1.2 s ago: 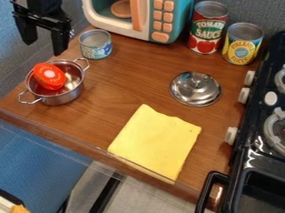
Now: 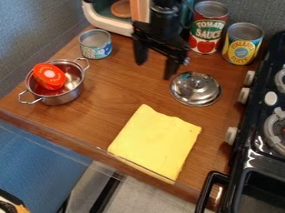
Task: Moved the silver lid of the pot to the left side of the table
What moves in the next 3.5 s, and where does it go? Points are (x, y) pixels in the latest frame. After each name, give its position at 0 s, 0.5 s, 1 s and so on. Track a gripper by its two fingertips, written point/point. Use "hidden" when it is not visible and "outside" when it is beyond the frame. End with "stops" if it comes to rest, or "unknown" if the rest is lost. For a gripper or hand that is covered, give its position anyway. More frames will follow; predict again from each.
silver pot lid: (195, 88) (195, 88) (195, 88) (188, 82) (166, 63) (149, 57) (136, 60) (126, 63)
black robot gripper: (140, 64)/(167, 79) (168, 71)/(193, 85) (183, 77)/(201, 87) (183, 78)/(192, 82) (161, 58)/(170, 62) (144, 53)/(154, 56) (131, 56)/(141, 60) (120, 59)/(130, 63)

